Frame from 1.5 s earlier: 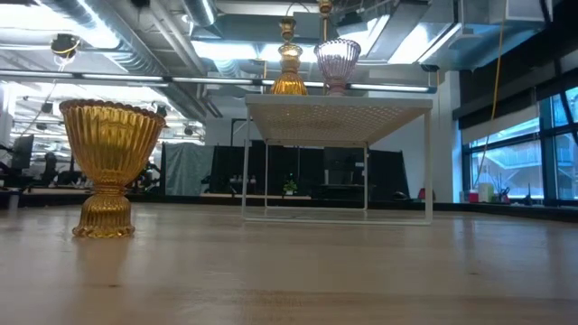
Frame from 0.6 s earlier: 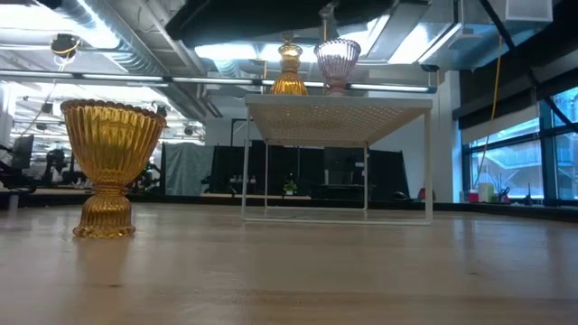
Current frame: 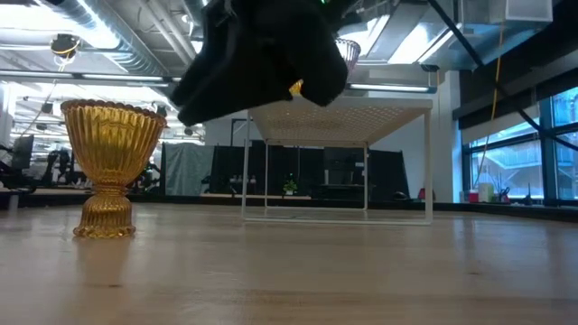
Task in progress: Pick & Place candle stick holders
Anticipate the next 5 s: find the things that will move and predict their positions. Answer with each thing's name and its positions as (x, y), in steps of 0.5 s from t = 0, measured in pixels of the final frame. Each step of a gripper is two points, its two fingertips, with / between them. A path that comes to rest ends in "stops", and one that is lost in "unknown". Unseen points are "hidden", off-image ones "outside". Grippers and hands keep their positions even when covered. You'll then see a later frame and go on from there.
amber ribbed glass candle holder: (110, 162) (110, 162) (110, 162) (112, 162) (115, 162) (138, 164) (158, 165) (173, 167) (184, 166) (210, 165) (210, 165)
robot's left gripper: outside (9, 32)/outside outside (16, 158)/outside (87, 165)/(64, 158) (115, 161)/(95, 151) (137, 161)/(119, 150) (152, 157)/(133, 145) (163, 198)/(141, 190) (202, 206)/(181, 199) (143, 200)/(114, 186)
robot's right gripper: (183, 116)/(176, 99) (187, 117)/(179, 99) (215, 142)/(203, 124) (225, 149)/(212, 132) (217, 144)/(214, 137) (234, 157)/(230, 151) (258, 173)/(255, 164) (275, 182)/(273, 173) (286, 187)/(285, 179) (294, 190)/(292, 181) (331, 201)/(319, 188)

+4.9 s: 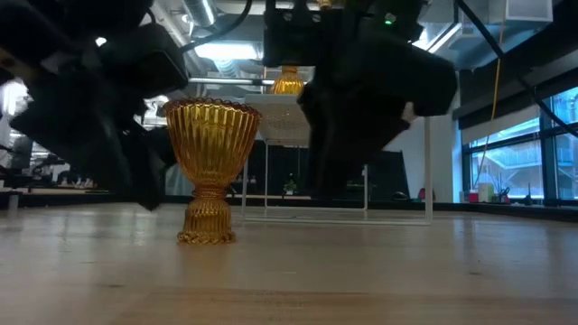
amber ribbed glass candle holder: (210, 165) (210, 165) (210, 165) (210, 165) (213, 166) (215, 166) (239, 167) (274, 166) (353, 113) (407, 31) (406, 23)
robot's left gripper: (155, 208)/(127, 197) (130, 164)/(98, 144) (106, 149)/(67, 129) (114, 117)/(79, 95) (119, 120)/(89, 100) (123, 124)/(95, 106) (125, 124)/(98, 106) (129, 123)/(103, 106) (136, 105)/(109, 85) stops
robot's right gripper: (318, 197)/(308, 185) (354, 164)/(335, 156) (305, 50)/(267, 57) (264, 86)/(231, 79) (257, 140)/(223, 126) (245, 159)/(215, 145) (260, 185)/(243, 176) (283, 178)/(279, 175) (367, 123)/(362, 123) (439, 14)/(434, 17) (411, 27)/(408, 28)

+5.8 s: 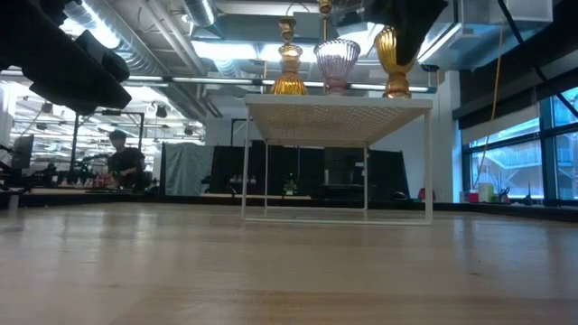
amber ribbed glass candle holder: (396, 61) (395, 60) (393, 60) (392, 60) (397, 69) (397, 71) (396, 71) (396, 71) (396, 71) (398, 72) (401, 73)
robot's left gripper: (126, 101)/(96, 79) (128, 100)/(100, 79) (128, 100)/(100, 79) (128, 100)/(100, 79) (128, 100)/(100, 79) (128, 101)/(100, 79) (127, 119)/(100, 101) (127, 131)/(100, 115) stops
robot's right gripper: (404, 64)/(402, 64) (402, 63)/(400, 64) (398, 62)/(396, 63) (398, 64)/(396, 64) (406, 77)/(404, 77) (404, 77)/(402, 77) (403, 77)/(401, 77) (403, 77)/(401, 77) (404, 77)/(401, 77) (404, 77)/(402, 77) (411, 78)/(405, 78)

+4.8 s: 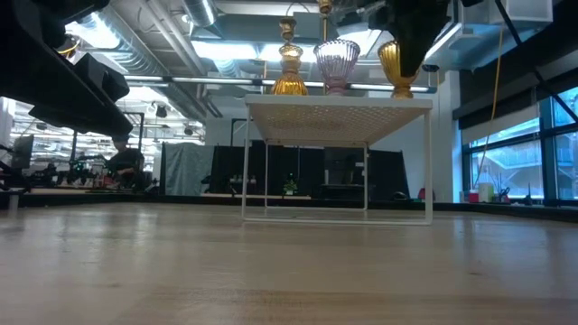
amber ribbed glass candle holder: (401, 72) (402, 73) (397, 73) (389, 72) stops
robot's left gripper: (127, 131)/(100, 116) (127, 131)/(100, 116) (128, 131)/(100, 116) (129, 131)/(102, 116) (130, 131)/(104, 116) (131, 131)/(105, 116) (131, 131)/(105, 115) (131, 131)/(105, 115) (131, 130)/(104, 116) (134, 121)/(106, 107) (74, 44)/outside
robot's right gripper: (409, 77)/(406, 77) (408, 78)/(400, 78) (400, 77)/(392, 77) (393, 75)/(385, 75) (393, 75)/(386, 75) (394, 68)/(383, 68) (392, 42)/(382, 45) outside/(386, 8) outside outside outside

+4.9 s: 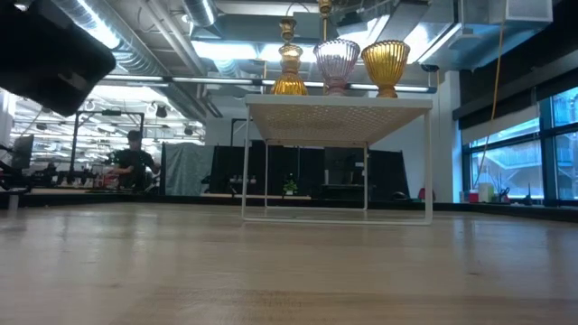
robot's left gripper: (85, 56)/(15, 3) (101, 53)/outside (85, 22)/outside (85, 23)/outside (73, 17)/outside (53, 4)/outside outside outside outside outside outside

